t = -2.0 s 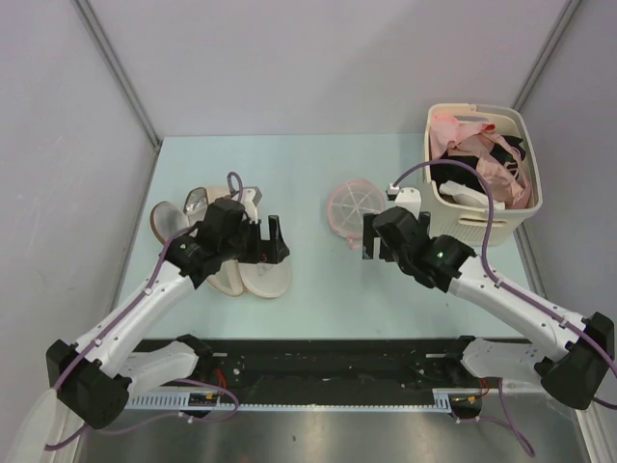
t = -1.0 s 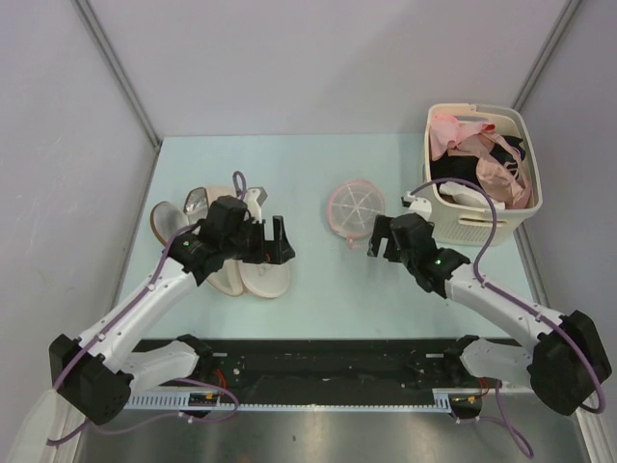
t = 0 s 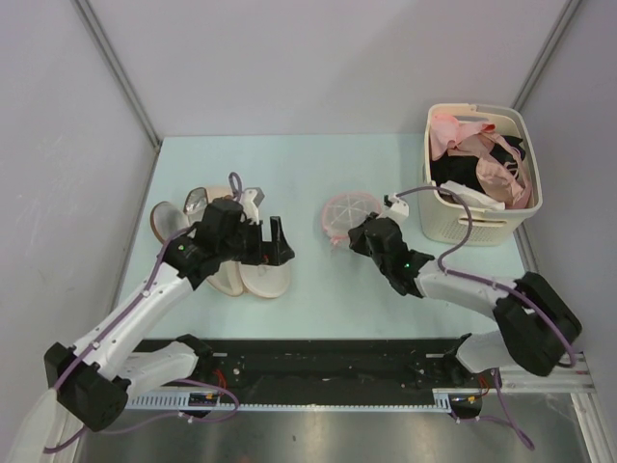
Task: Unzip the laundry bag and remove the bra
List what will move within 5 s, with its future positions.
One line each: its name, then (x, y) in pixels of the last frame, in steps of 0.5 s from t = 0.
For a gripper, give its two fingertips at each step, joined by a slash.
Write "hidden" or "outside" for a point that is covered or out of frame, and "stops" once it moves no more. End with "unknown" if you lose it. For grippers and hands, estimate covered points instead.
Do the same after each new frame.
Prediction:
white mesh laundry bag with pink trim: (351, 219) (354, 230) (358, 240) (360, 249) (356, 243) (340, 241) stops
robot's left gripper: (264, 252)/(293, 254) (296, 282)/(319, 275) (325, 269)/(348, 257) (342, 269)/(350, 264) (335, 256)/(335, 256) (326, 254)/(326, 254) stops
robot's right gripper: (351, 231)/(351, 231) (369, 272)/(369, 272) (371, 267)/(371, 267) (373, 270)/(373, 270) (378, 257)/(395, 261) (337, 279)/(355, 278) (323, 280)/(339, 279) (325, 277)/(343, 277) (325, 272)/(345, 272) (325, 271)/(339, 272) (341, 272)/(341, 272)

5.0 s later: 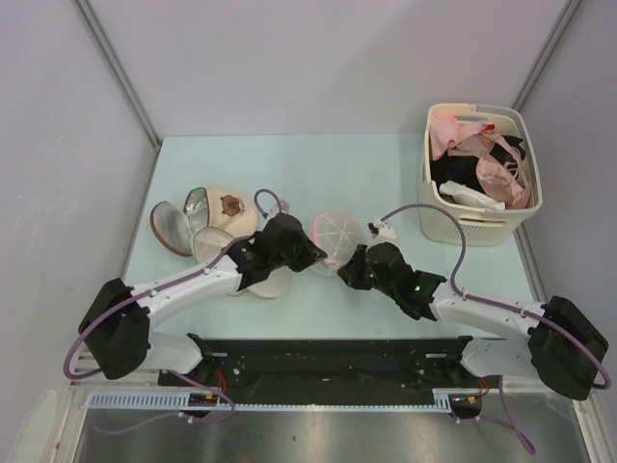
white mesh laundry bag with pink trim: (337, 243) (340, 243) (355, 248) (360, 249) (360, 249) (359, 248) (357, 243) (356, 245) (356, 247) (357, 247) (350, 251)
robot's left gripper: (325, 255)/(325, 255) (320, 250)/(320, 250) (331, 238)/(345, 233) (320, 255)/(340, 248) (342, 271)/(359, 259) (350, 267)/(350, 267) (329, 244)/(329, 244) (314, 240)/(339, 229) (332, 266)/(356, 255) (344, 269)/(361, 259) (352, 255)/(352, 255)
robot's right gripper: (339, 271)/(341, 271) (363, 263)/(363, 263) (356, 282)/(356, 282) (358, 277)/(358, 277) (358, 277)/(358, 277) (358, 276)/(358, 276) (380, 266)/(380, 266) (360, 282)/(360, 282) (358, 279)/(358, 279) (360, 280)/(360, 280) (373, 272)/(373, 272)

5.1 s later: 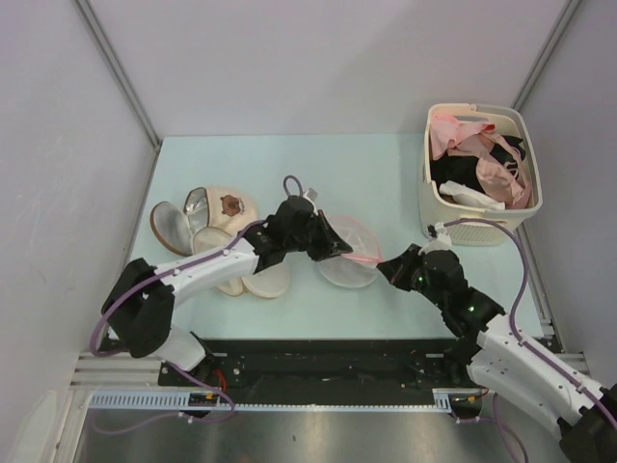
robot's left gripper: (349, 248)/(349, 248) (339, 244)/(361, 236) (305, 246)/(331, 239) (328, 281)/(350, 272) (338, 275)/(353, 268) (342, 260)/(342, 260) (341, 261)/(341, 261) (344, 253)/(355, 252) (305, 254)/(330, 249) (331, 288)/(355, 283) (348, 281)/(370, 271)
robot's right gripper: (381, 265)/(381, 265) (360, 290)/(360, 290) (355, 286)/(355, 286) (352, 285)/(352, 285) (351, 287)/(351, 287) (361, 278)/(361, 278) (373, 277)/(373, 277) (372, 286)/(372, 286) (370, 292)/(370, 292) (364, 285)/(364, 285) (367, 285)/(367, 285)

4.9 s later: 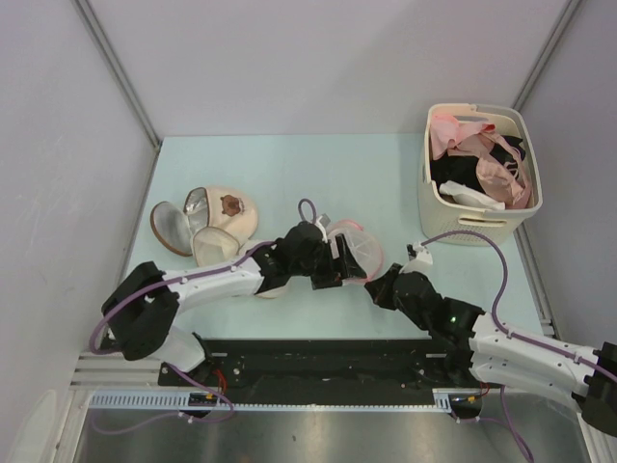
robot's left gripper: (343, 283)/(365, 275) (359, 271)/(367, 267) (360, 261)/(360, 261) (360, 263)/(360, 263) (352, 271)/(353, 271) (323, 249)/(349, 251) (283, 230)/(310, 227) (276, 239)/(302, 235) (277, 242)/(302, 239) (283, 249)/(308, 246) (287, 261)/(311, 257)
robot's right gripper: (367, 285)/(367, 285) (367, 285)/(367, 285) (383, 272)/(383, 272) (385, 274)/(385, 274) (384, 273)/(403, 276) (374, 268)/(396, 268) (335, 279)/(365, 265) (330, 286)/(358, 268) (349, 270)/(354, 268) (354, 260)/(354, 260) (334, 269)/(359, 255)

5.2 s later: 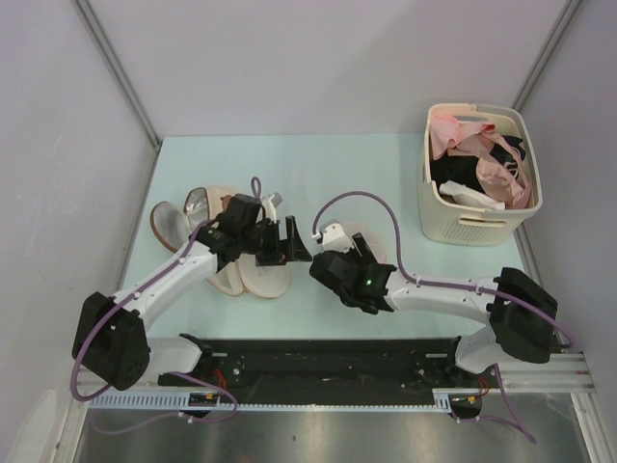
white mesh laundry bag with pink trim: (352, 257) (349, 257) (349, 259) (350, 259) (351, 249) (347, 273) (346, 273) (346, 273) (346, 270) (365, 273) (363, 280)
navy blue lace bra: hidden hidden hidden (353, 258) (339, 249) (330, 264) (330, 263) (330, 261) (329, 258) (339, 253) (349, 235)
robot's left gripper: (287, 262)/(311, 258) (289, 263)/(312, 259) (312, 268)/(335, 265) (338, 255)/(347, 254) (329, 232)/(329, 232) (326, 267)/(326, 267) (325, 265)/(325, 265) (324, 263)/(324, 263) (320, 260)/(320, 260) (320, 261)/(320, 261) (317, 269)/(317, 269)
robot's right gripper: (339, 265)/(363, 253) (358, 250)/(359, 250) (375, 238)/(375, 238) (387, 241)/(387, 241) (407, 244)/(407, 244) (395, 272)/(415, 274) (338, 270)/(354, 270) (323, 265)/(338, 266) (336, 257)/(336, 257) (338, 236)/(338, 236) (351, 193)/(351, 193)

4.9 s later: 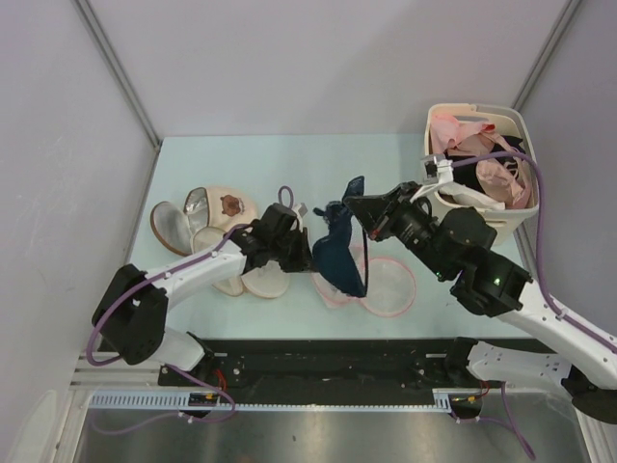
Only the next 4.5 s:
white mesh laundry bag with pink trim: (363, 280) (362, 279) (359, 278) (353, 278) (352, 278) (350, 278) (346, 278) (330, 271) (314, 261) (314, 261)
navy blue lace bra: (340, 246) (393, 188) (437, 167) (458, 166) (474, 176) (476, 179) (473, 180) (475, 180) (482, 178) (482, 178)
robot's left gripper: (317, 269)/(317, 269) (316, 269)/(316, 269) (315, 265)/(315, 265) (313, 265)/(313, 265) (312, 266)/(312, 266) (310, 269)/(310, 269) (309, 262)/(309, 262) (290, 240)/(290, 240) (273, 213)/(301, 208) (237, 232)/(267, 231)
robot's right gripper: (348, 197)/(348, 197) (430, 121)/(430, 121) (477, 115)/(477, 115) (481, 165)/(481, 165) (541, 140)/(541, 140) (502, 165)/(502, 165) (519, 135)/(538, 161) (475, 172)/(501, 197) (444, 214)/(478, 231) (445, 230)/(481, 246)

